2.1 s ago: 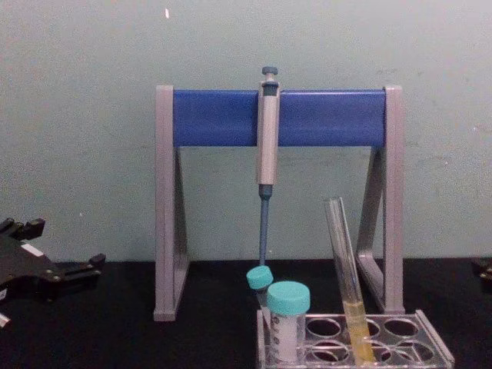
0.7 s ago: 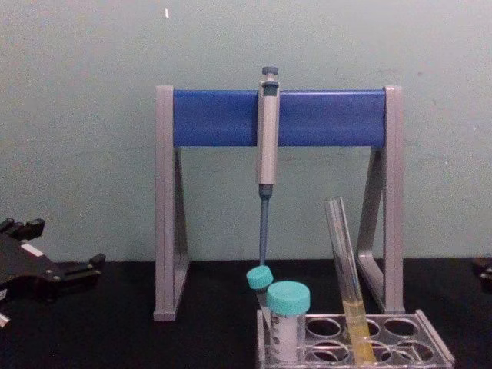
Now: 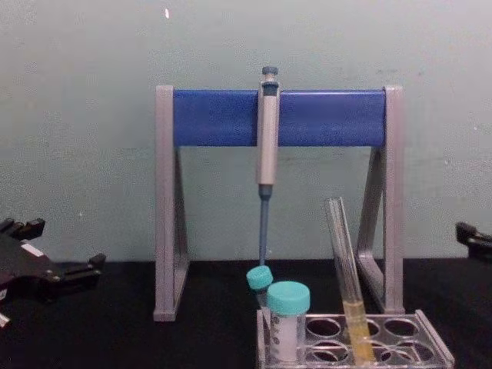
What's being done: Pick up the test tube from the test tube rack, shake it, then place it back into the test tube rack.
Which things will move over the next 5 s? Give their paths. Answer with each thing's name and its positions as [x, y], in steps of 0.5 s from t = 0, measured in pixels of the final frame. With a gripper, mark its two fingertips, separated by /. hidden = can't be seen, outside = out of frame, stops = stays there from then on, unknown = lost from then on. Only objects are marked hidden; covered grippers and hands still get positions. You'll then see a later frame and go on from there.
glass test tube with yellow liquid: [350, 286] [350, 286] [350, 286] [350, 286] [350, 286] [350, 286] [352, 285] [355, 271] [358, 255] [385, 156] [387, 147]
robot's right gripper: [463, 232]/outside [370, 238]/[420, 202] [320, 249]/[371, 217] [313, 258]/[364, 232] [315, 258]/[365, 232] [317, 256]/[361, 233] [329, 250]/[351, 239] [336, 247]/[348, 241] [339, 227]/[351, 222] [379, 111]/[392, 109] [382, 102]/[395, 99]

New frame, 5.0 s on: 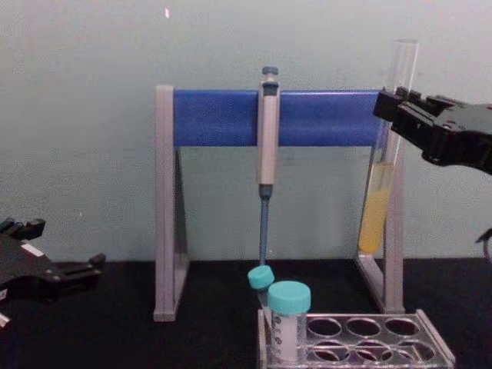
glass test tube with yellow liquid: [387, 147] [387, 149] [374, 155] [428, 185] [434, 164] [395, 153] [395, 171] [455, 184] [424, 158] [382, 161] [427, 198]
robot's right gripper: [382, 102]/[395, 99] [381, 105]/[394, 101] [369, 108]/[380, 103] [415, 137]/[423, 132] [430, 120]/[442, 112] [381, 104]/[394, 98] [384, 119]/[391, 114] [445, 138]/[452, 131] [417, 117]/[428, 110] [376, 112]/[386, 107] [420, 145]/[424, 139]

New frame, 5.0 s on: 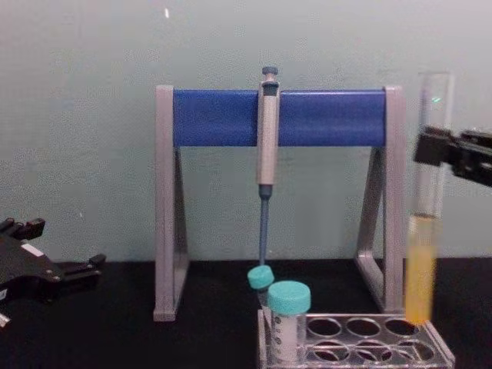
glass test tube with yellow liquid: [427, 198] [455, 195] [412, 171] [393, 176] [421, 192] [418, 188] [400, 194] [387, 206] [371, 237] [363, 264] [359, 279]
robot's right gripper: [420, 145]/[424, 139] [444, 155]/[452, 147] [402, 130]/[413, 123] [387, 123]/[394, 119] [424, 148]/[430, 143] [408, 139]/[416, 135] [395, 143]/[403, 138] [379, 161]/[388, 155] [359, 191]/[368, 185] [349, 223]/[358, 216] [345, 241]/[353, 234]

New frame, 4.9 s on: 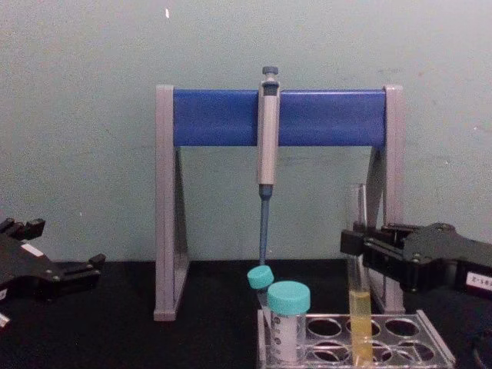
glass test tube with yellow liquid: [359, 278] [358, 284] [357, 286] [357, 286] [351, 286] stops
robot's right gripper: [345, 238]/[354, 231] [343, 248]/[352, 241] [341, 252]/[350, 245] [342, 252]/[350, 245] [335, 255]/[353, 241] [327, 263]/[361, 235] [327, 255]/[364, 225] [404, 136]/[457, 123] [448, 243]/outside [451, 277]/outside [451, 275]/outside

